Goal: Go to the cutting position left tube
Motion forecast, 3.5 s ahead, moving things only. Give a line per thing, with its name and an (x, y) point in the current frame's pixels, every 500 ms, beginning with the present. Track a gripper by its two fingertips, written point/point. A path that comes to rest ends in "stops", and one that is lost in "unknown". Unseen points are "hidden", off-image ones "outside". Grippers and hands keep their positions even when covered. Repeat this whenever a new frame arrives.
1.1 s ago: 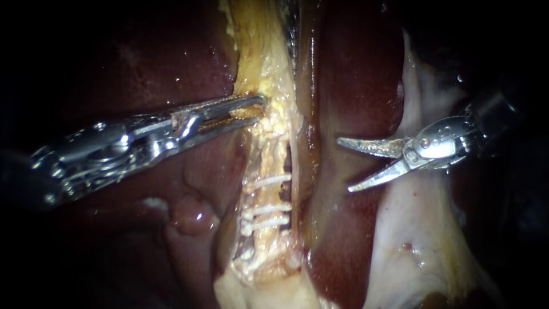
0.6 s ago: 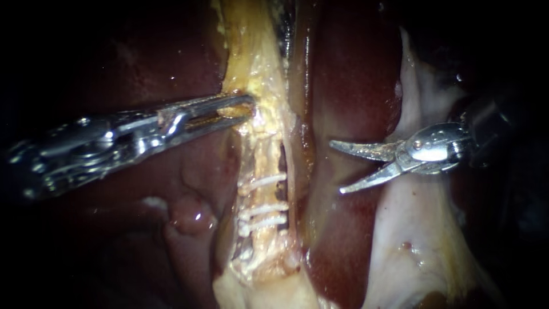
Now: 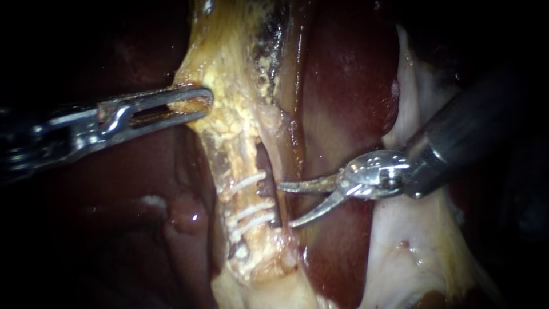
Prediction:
pale duct with white clips: (246, 196) (245, 196) (243, 197) (242, 197) (238, 198) (233, 199) (227, 199) (225, 199)
right gripper: (279, 186)/(290, 225) (269, 189)/(272, 226) (259, 191)/(253, 227) (250, 194)/(235, 227) (236, 197)/(225, 232) (213, 201)/(214, 232) (183, 201)/(198, 225) (177, 197)/(189, 218)

